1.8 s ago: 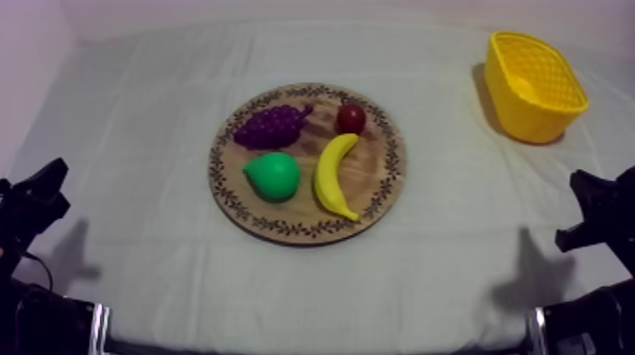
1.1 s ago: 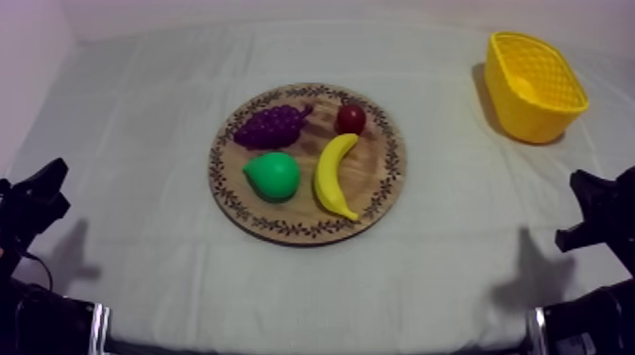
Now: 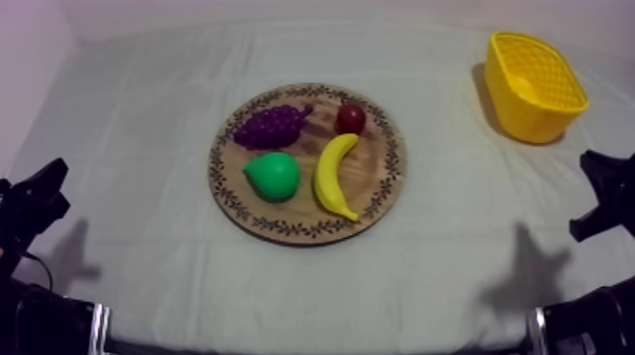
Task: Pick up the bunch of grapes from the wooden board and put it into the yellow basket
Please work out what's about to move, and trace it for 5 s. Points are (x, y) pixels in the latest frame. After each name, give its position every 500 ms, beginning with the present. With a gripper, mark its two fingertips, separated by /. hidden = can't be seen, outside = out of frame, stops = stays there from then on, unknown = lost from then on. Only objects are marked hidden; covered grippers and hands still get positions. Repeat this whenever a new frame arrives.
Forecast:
robot's right gripper: (590, 167)/(591, 167) (593, 92)/(594, 91) (536, 16)/(537, 15) outside outside (335, 2)/(336, 2) (304, 56)/(304, 55) (297, 85)/(304, 54) (291, 90)/(303, 39) (288, 116)/(297, 66) (284, 138)/(290, 91)

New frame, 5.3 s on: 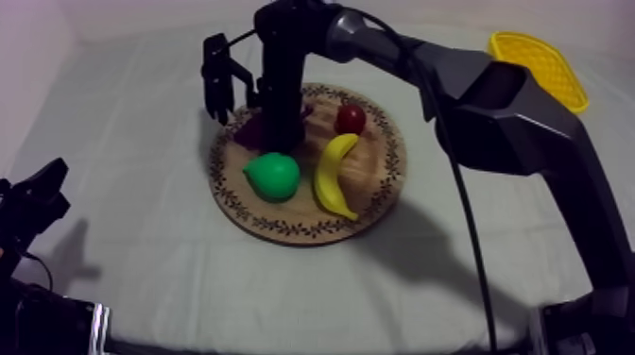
purple bunch of grapes: (272, 128) (277, 107) hidden hidden hidden hidden (552, 57) (540, 71) (536, 88) (533, 98) (533, 98)
robot's right gripper: (283, 146)/(288, 105) (287, 125)/(293, 93) (329, 38)/(343, 6) outside outside (551, 22)/(584, 20) (537, 62)/(569, 59) (526, 72)/(557, 65) (537, 61)/(577, 55) (560, 54)/(600, 50) (579, 82)/(610, 75)

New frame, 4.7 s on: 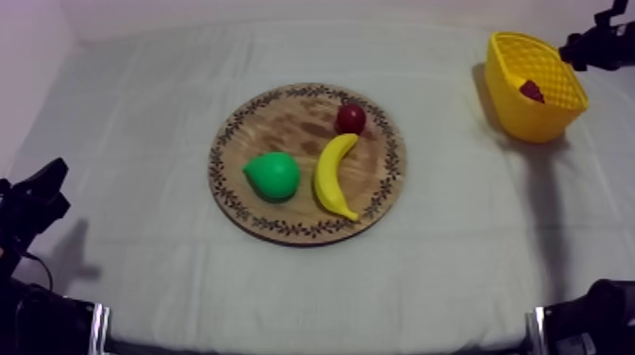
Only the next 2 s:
robot's right gripper: (569, 62)/(606, 56) (582, 97)/(612, 89) (576, 142)/(601, 131) (586, 167)/(592, 165) (593, 175)/(594, 175)

